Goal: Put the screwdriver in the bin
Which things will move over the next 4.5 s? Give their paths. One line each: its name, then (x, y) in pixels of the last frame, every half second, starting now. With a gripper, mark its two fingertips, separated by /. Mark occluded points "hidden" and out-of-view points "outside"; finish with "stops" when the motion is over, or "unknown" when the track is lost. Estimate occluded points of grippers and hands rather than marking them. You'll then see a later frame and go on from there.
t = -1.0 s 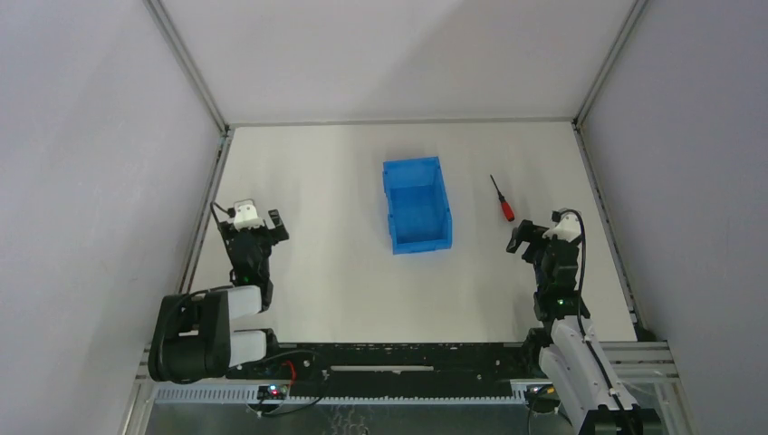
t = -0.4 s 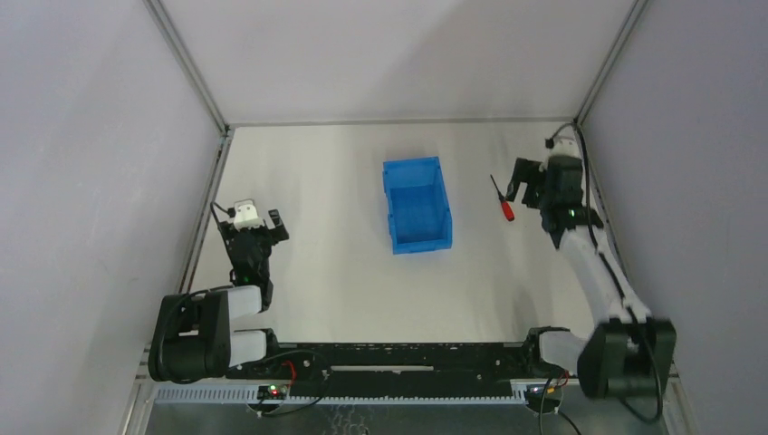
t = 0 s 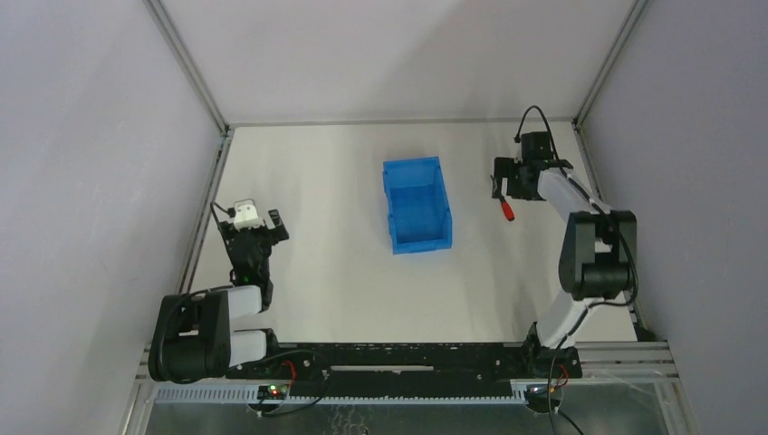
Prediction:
red-handled screwdriver: (503, 199) (500, 199) (504, 189) (496, 156) (430, 168) (418, 202) (415, 215) stops
right gripper: (494, 197)/(510, 197) (497, 206)/(506, 206) (501, 199)/(508, 199) (491, 169)/(500, 171) (428, 182)/(437, 184) (416, 212)/(424, 212) (412, 224)/(421, 224) (432, 192)/(447, 193) (470, 172)/(489, 175) (503, 173)/(521, 177)

